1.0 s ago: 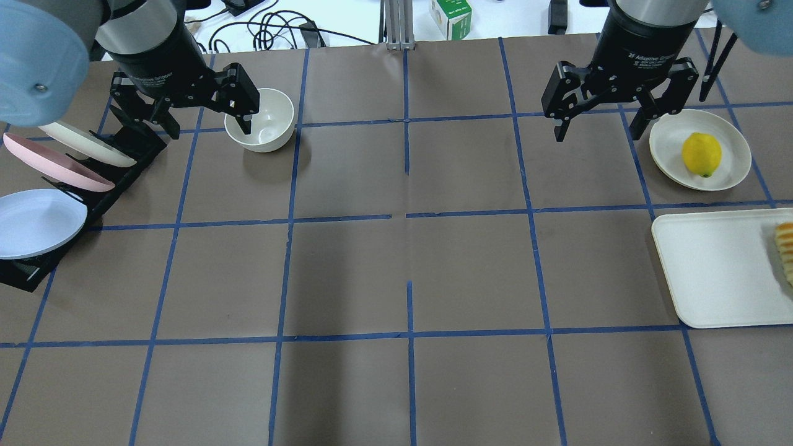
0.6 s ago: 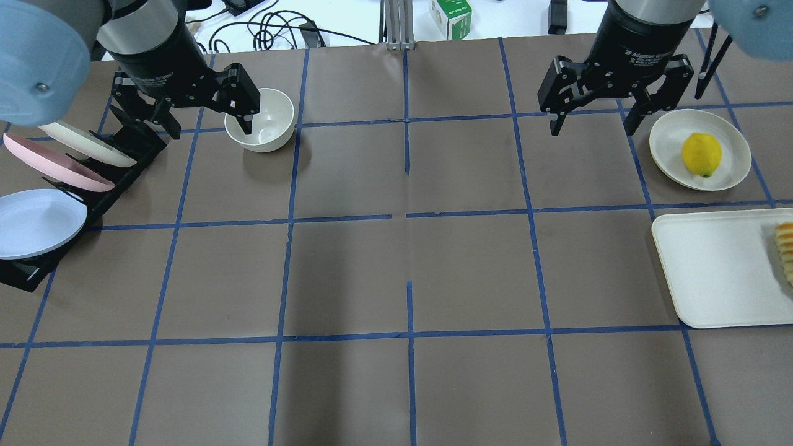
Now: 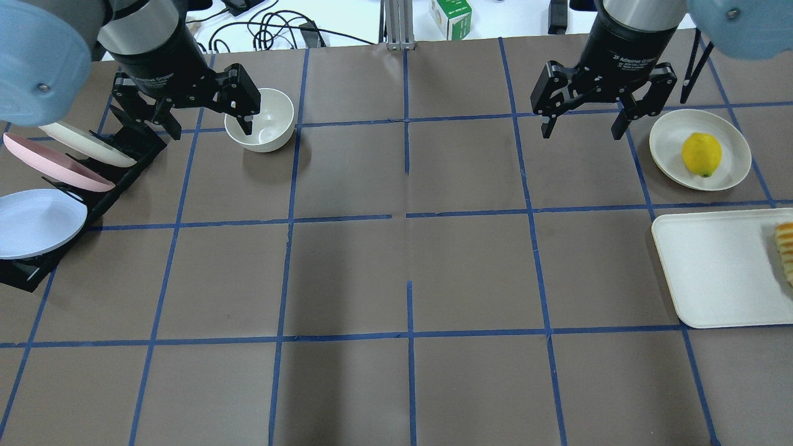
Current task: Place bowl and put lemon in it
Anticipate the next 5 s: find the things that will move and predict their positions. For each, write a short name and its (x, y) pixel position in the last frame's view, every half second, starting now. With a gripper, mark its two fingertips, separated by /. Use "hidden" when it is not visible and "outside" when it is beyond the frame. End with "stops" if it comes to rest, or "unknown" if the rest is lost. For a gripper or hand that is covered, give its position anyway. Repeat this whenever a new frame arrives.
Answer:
white bowl: (260, 120) (260, 120) (260, 120) (260, 120) (260, 120) (260, 120) (260, 120) (260, 120) (260, 120) (264, 117) (294, 127)
yellow lemon: (701, 154) (701, 154) (701, 154) (701, 154) (701, 154) (701, 154) (701, 154) (706, 152) (716, 146) (721, 125) (680, 111)
robot's left gripper: (184, 135)/(248, 130) (184, 135)/(248, 130) (183, 135)/(247, 130) (183, 133)/(246, 128) (186, 120)/(244, 116) (201, 119)/(248, 116) (206, 121)/(247, 117) (215, 129)/(253, 125) (226, 130)/(250, 128) (240, 125)/(240, 125) (263, 134)/(263, 134)
robot's right gripper: (547, 135)/(612, 137) (595, 107)/(657, 113) (668, 108)/(724, 110) (691, 116)/(743, 112) (697, 132)/(745, 128) (692, 145)/(738, 142) (687, 152)/(729, 150) (687, 156)/(718, 155) (696, 152)/(726, 151) (706, 125)/(739, 123) (665, 110)/(699, 107)

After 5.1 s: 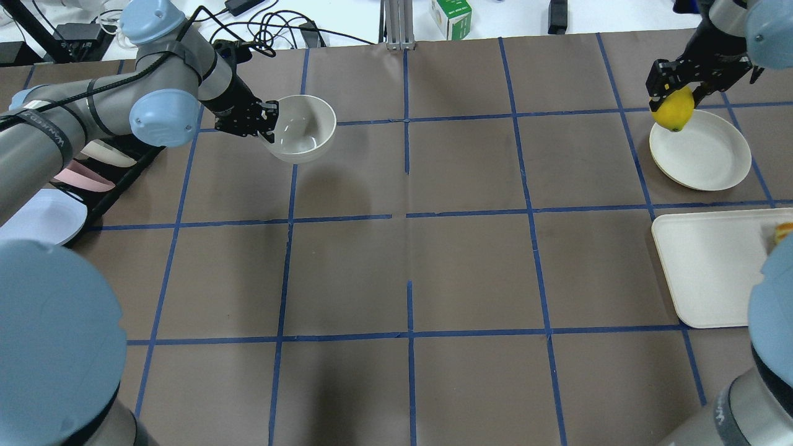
white bowl: (300, 129) (371, 161) (406, 184) (406, 197) (405, 204) stops
yellow lemon: (673, 109) (635, 104) (598, 105) (546, 110) (499, 124) (457, 150) (415, 176) (402, 191) (402, 201) (403, 209) (403, 209)
robot's left gripper: (272, 139)/(272, 139) (354, 169)/(354, 169) (374, 198)/(374, 198) (372, 209)/(376, 208) (329, 184)/(369, 174) (246, 145)/(300, 139) (187, 137)/(248, 132) (181, 139)/(242, 135) stops
robot's right gripper: (656, 108)/(690, 106) (619, 105)/(653, 104) (584, 104)/(618, 104) (532, 107)/(566, 108) (473, 122)/(507, 126) (428, 151)/(461, 156) (393, 177)/(424, 181) (389, 192)/(419, 196) (384, 194)/(426, 199) (398, 167)/(445, 172) (470, 139)/(524, 147)

